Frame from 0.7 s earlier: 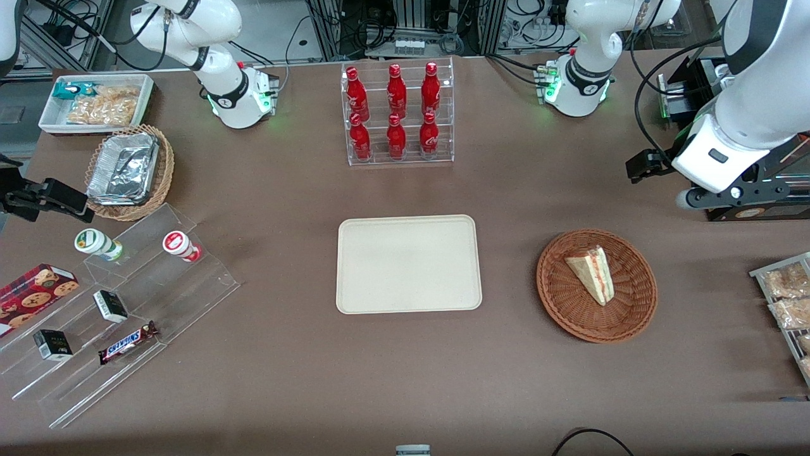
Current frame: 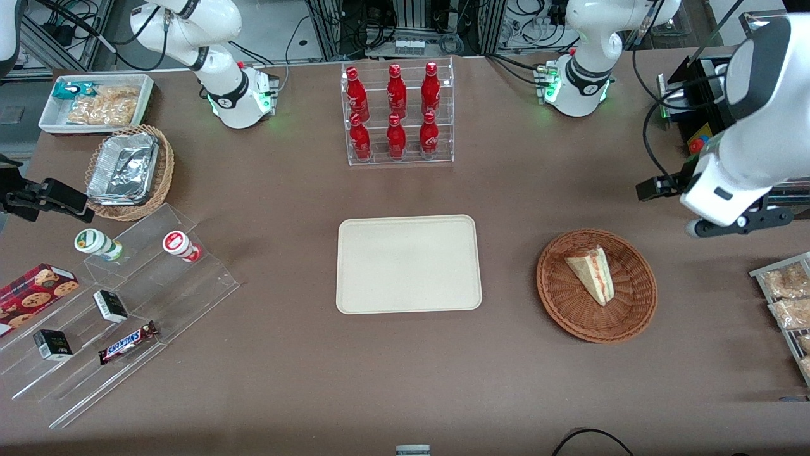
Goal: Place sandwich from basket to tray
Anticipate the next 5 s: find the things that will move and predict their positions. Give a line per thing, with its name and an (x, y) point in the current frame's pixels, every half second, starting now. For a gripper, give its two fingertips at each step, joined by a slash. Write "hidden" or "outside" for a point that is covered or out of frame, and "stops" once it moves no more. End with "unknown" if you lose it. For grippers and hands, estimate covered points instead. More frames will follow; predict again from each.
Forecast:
triangular sandwich: (591, 274) (591, 274) (591, 274) (591, 274) (591, 274) (590, 274) (560, 265) (483, 252) (434, 249) (419, 250) hidden
gripper: (644, 195)/(694, 186) (633, 236)/(673, 221) (608, 260)/(636, 236) (593, 273)/(617, 249) (588, 278)/(611, 255) (583, 273)/(595, 262) (571, 269)/(576, 266) (478, 228)/(485, 227) (426, 230)/(431, 229) (417, 234)/(425, 233) (409, 251)/(437, 248)

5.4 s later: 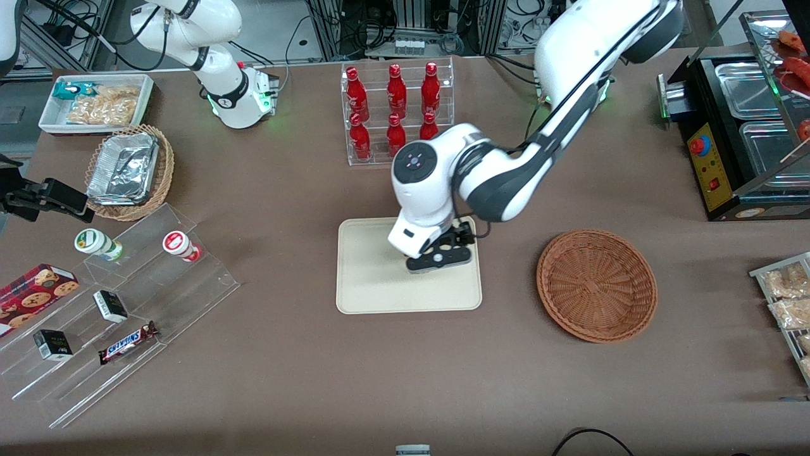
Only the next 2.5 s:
gripper: (422, 257)/(459, 250) (503, 239)/(547, 230) (603, 195)/(655, 186) (631, 155)/(684, 140) (663, 157)/(716, 145) (645, 146)/(699, 138)

